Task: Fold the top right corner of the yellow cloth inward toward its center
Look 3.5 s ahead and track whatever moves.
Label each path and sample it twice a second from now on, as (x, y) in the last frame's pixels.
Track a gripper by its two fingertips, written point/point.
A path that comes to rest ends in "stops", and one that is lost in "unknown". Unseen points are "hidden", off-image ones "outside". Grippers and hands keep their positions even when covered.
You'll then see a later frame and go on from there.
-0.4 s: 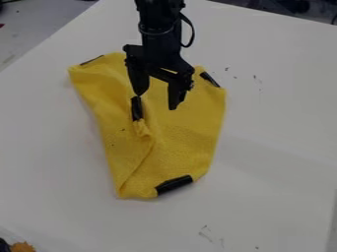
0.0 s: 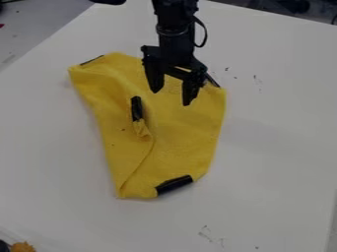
yellow cloth: (153, 118) (153, 118) (153, 118) (153, 118) (152, 119) (151, 119) (148, 120) (147, 120)
black robot gripper: (155, 93)/(186, 106) (174, 84)/(204, 95) (193, 75)/(221, 85) (198, 75)/(224, 84) (195, 81)/(216, 89) (192, 86)/(206, 92) (187, 88)/(193, 90) (169, 73)/(174, 75)

